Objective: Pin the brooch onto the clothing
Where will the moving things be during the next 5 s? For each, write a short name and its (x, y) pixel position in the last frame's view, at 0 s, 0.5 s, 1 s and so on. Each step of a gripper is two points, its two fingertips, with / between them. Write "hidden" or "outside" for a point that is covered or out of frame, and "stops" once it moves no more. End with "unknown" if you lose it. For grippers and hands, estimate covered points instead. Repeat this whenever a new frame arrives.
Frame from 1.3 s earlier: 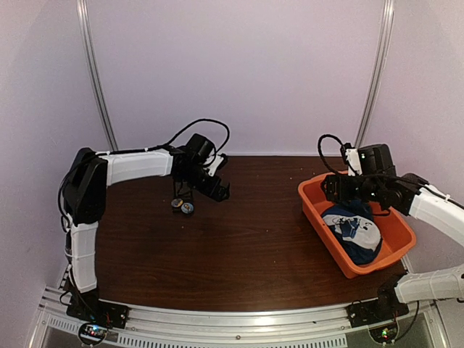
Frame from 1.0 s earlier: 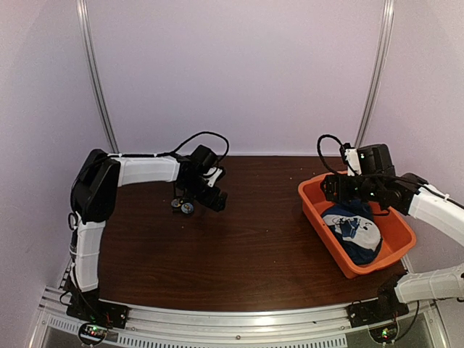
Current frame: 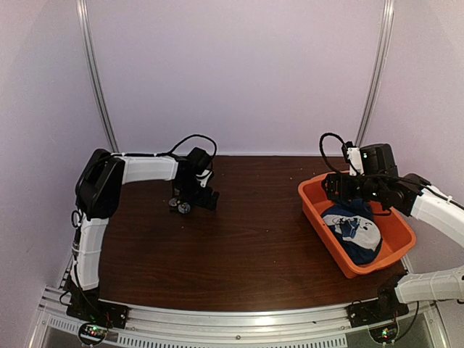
open black box with brooches: (181, 197) (171, 196) (160, 194) (152, 193) (150, 193) (149, 193) (146, 194) stops
robot's left gripper: (192, 202)/(214, 208) (182, 198)/(204, 201) (170, 194)/(192, 195) (162, 192)/(185, 193) (161, 193)/(183, 194) (160, 193)/(182, 194) (156, 193)/(179, 193) (152, 192)/(174, 191) (153, 191)/(176, 192) (177, 188)/(201, 191) (185, 185)/(209, 188)
robot's right gripper: (322, 183)/(349, 181) (322, 183)/(349, 181) (322, 183)/(348, 181) (321, 178)/(348, 176) (321, 176)/(348, 174) (321, 173)/(348, 171) (322, 170)/(350, 168) (326, 171)/(354, 168) (329, 177)/(358, 174) (334, 201)/(362, 197) (277, 199)/(304, 192)

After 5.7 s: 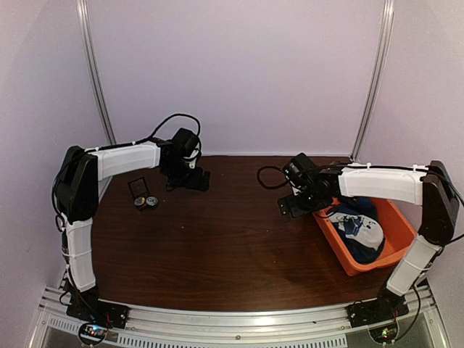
orange plastic tub: (360, 223) (373, 218) (379, 218) stops
navy T-shirt with white print: (357, 225) (370, 222) (374, 221) (374, 221) (374, 221) (374, 222) (374, 223) (371, 212) (367, 189) (362, 166) (305, 168)
robot's left gripper: (183, 185)/(207, 188) (183, 185)/(207, 188) (183, 185)/(207, 188) (183, 185)/(207, 188) (183, 186)/(207, 188) (184, 186)/(208, 188) (184, 186)/(209, 188) (184, 186)/(209, 188) (185, 186)/(209, 188) (186, 182)/(210, 184) (186, 174)/(210, 175)
robot's right gripper: (284, 213)/(311, 204) (304, 205)/(331, 199) (314, 205)/(341, 200) (331, 186)/(360, 183) (361, 192)/(391, 198) (366, 214)/(393, 225) (362, 226)/(387, 237) (374, 226)/(374, 226) (384, 187)/(384, 187) (377, 113)/(377, 113) (318, 97)/(318, 97)

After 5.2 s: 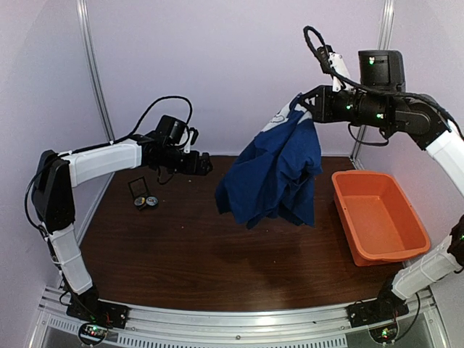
navy T-shirt with white print: (275, 170) (282, 192) (285, 206) (287, 211) (287, 212) (288, 216) (292, 218) (295, 220) (297, 220) (295, 219) (279, 218)
robot's left gripper: (188, 168)/(211, 169) (190, 167)/(213, 168) (190, 168)/(214, 168) (190, 169)/(214, 169) (191, 169)/(214, 170) (194, 170)/(216, 170) (218, 190)/(239, 195) (235, 213)/(253, 226) (236, 220)/(253, 233) (247, 231)/(247, 231) (219, 187)/(219, 188)
robot's right gripper: (301, 100)/(301, 100) (291, 145)/(291, 145) (300, 164)/(300, 164) (306, 166)/(306, 166) (304, 168)/(304, 168) (306, 175)/(306, 175) (314, 187)/(315, 187) (324, 186)/(325, 186) (325, 186)/(327, 186) (326, 186)/(328, 186) (307, 185)/(311, 184)

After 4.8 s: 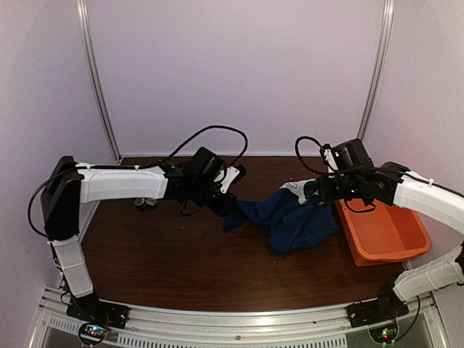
navy T-shirt with white print: (291, 217) (259, 219) (256, 222) (255, 223) (254, 223) (253, 218) (257, 209) (260, 213) (263, 222) stops
robot's left gripper: (235, 206)/(235, 206) (199, 197)/(199, 197) (200, 202)/(201, 202) (201, 210)/(201, 210) (202, 207)/(202, 207) (197, 200)/(197, 200) (189, 160)/(189, 160) (193, 173)/(193, 173) (195, 178)/(218, 186) (225, 217)/(247, 235) (239, 250)/(255, 265)
robot's right gripper: (318, 187)/(321, 187) (277, 175)/(289, 171) (292, 188)/(319, 179) (273, 225)/(298, 210) (268, 233)/(290, 221) (283, 210)/(283, 210) (309, 168)/(309, 168) (314, 196)/(314, 196) (322, 200)/(322, 200) stops

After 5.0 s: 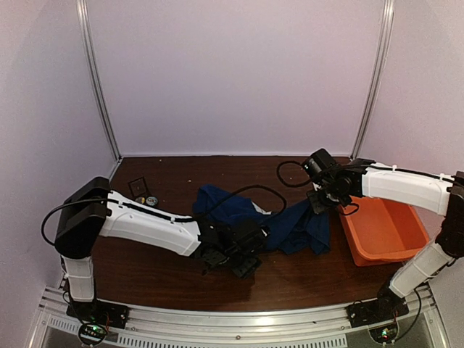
navy T-shirt with white print: (265, 223) (265, 223) (265, 223) (265, 223) (254, 222) (252, 222) (251, 223) (247, 203) (236, 162) (251, 192) (249, 186)
robot's left gripper: (239, 250)/(254, 265) (248, 253)/(259, 264) (250, 254)/(250, 254) (223, 207)/(223, 207) (173, 208)/(173, 208) (160, 204)/(161, 204) (160, 203)/(160, 203) (160, 172)/(160, 172) (132, 102)/(132, 102) (159, 120)/(159, 120) (157, 119)/(157, 120)
robot's right gripper: (321, 201)/(321, 201) (322, 199)/(322, 199) (323, 200)/(323, 200) (315, 203)/(315, 203) (289, 212)/(293, 209) (290, 221)/(305, 210) (296, 237)/(302, 232) (298, 178)/(298, 178) (335, 112)/(335, 112) (330, 114)/(330, 114) (327, 123)/(327, 123)

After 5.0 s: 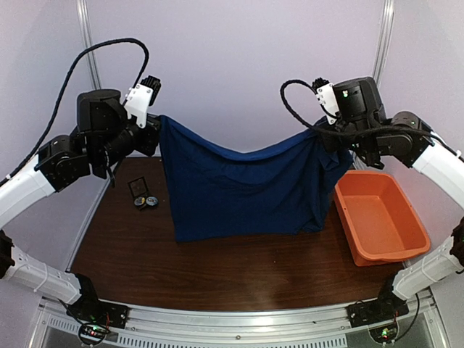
navy T-shirt with white print: (249, 186) (245, 184) (243, 193) (255, 141) (246, 193) (240, 224) (238, 230) stops
robot's left gripper: (157, 119)/(157, 119) (154, 111)/(154, 111) (176, 113)/(176, 113) (148, 88)/(148, 88) (169, 207)/(169, 207) (169, 227)/(170, 228) (159, 189)/(185, 208) (167, 189)/(193, 202) (173, 197)/(198, 208) (176, 199)/(200, 210) (178, 204)/(201, 215)
robot's right gripper: (327, 123)/(327, 123) (326, 119)/(326, 119) (305, 116)/(305, 116) (328, 108)/(328, 108) (302, 236)/(302, 236) (292, 263)/(301, 251) (290, 206)/(312, 196) (289, 210)/(305, 205) (280, 212)/(284, 211) (283, 215)/(285, 215) (292, 216)/(293, 216)

